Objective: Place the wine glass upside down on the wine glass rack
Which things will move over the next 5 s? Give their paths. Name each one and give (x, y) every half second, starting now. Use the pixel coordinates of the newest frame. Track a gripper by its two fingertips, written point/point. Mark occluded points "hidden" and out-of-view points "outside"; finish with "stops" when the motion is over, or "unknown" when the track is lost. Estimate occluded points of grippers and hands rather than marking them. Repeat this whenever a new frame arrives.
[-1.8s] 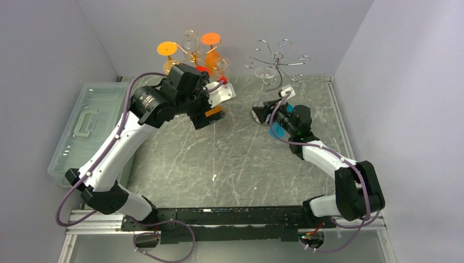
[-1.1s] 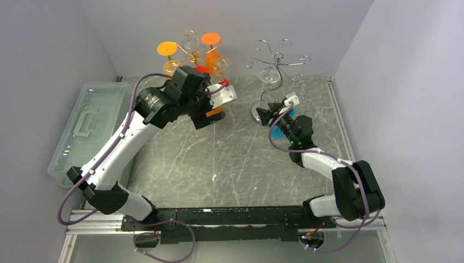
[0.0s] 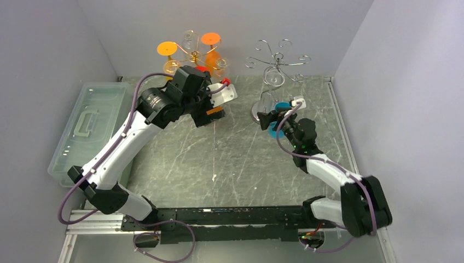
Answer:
blue wine glass: (281, 118) (281, 118) (281, 118) (281, 118) (281, 118) (281, 118) (286, 117) (281, 123) (274, 124) (264, 119) (244, 129)
robot's left gripper: (200, 90)/(210, 114) (199, 92)/(209, 116) (198, 96)/(208, 120) (199, 101)/(209, 125) (199, 101)/(209, 125) (202, 103)/(211, 127) (212, 105)/(222, 127) (223, 111)/(232, 132) (233, 120)/(242, 138) (239, 120)/(240, 122) (227, 113)/(227, 113)
robot's right gripper: (258, 112)/(276, 108) (279, 107)/(299, 114) (293, 116)/(307, 124) (293, 115)/(303, 122) (295, 107)/(306, 114) (291, 113)/(299, 118) (302, 116)/(303, 116) (316, 124)/(316, 124) (293, 117)/(293, 117) (288, 113)/(288, 113) (276, 129)/(287, 124)

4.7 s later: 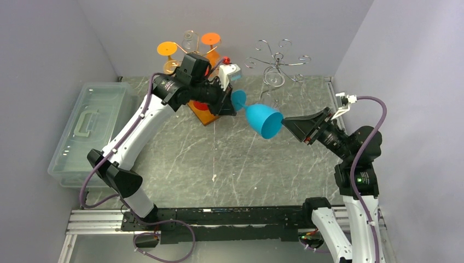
blue wine glass: (260, 116) (232, 138) (228, 143) (230, 135) (252, 125) (290, 113) (312, 105) (312, 94) (307, 86) (298, 89) (293, 88)
robot's left gripper: (237, 114)/(237, 114) (218, 114)/(218, 114) (219, 112)/(219, 112) (222, 106)/(222, 106) (225, 91)/(225, 118) (217, 71)/(231, 98) (180, 72)/(199, 90) (145, 73)/(167, 85) (116, 82)/(140, 88) (117, 85)/(141, 90) (123, 88)/(145, 93)
robot's right gripper: (283, 118)/(285, 117) (275, 132)/(285, 126) (239, 139)/(248, 131) (220, 151)/(231, 137) (231, 144)/(243, 133) (274, 122)/(292, 119) (296, 115)/(314, 117) (294, 105)/(311, 107) (291, 96)/(308, 97) (285, 99)/(300, 98) (281, 99)/(296, 96)

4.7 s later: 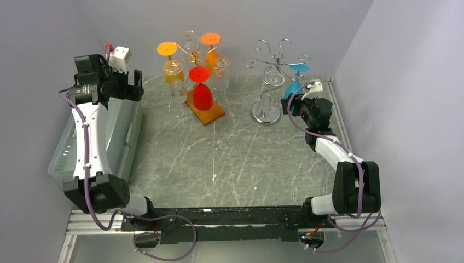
robot's left gripper: (120, 86)/(143, 91) (126, 91)/(147, 96) (127, 93)/(148, 98) (129, 93)/(150, 98) (129, 92)/(150, 96) (130, 92)/(150, 96) (133, 96)/(152, 100) (140, 105)/(158, 109) (154, 129)/(170, 134) (160, 130)/(175, 137) (162, 125)/(178, 132)
robot's right gripper: (282, 99)/(297, 97) (280, 100)/(295, 96) (279, 98)/(294, 93) (278, 97)/(293, 92) (279, 101)/(294, 96) (281, 103)/(296, 100) (279, 105)/(298, 102) (284, 108)/(303, 107) (296, 122)/(315, 127) (301, 131)/(320, 139) (301, 129)/(321, 135)

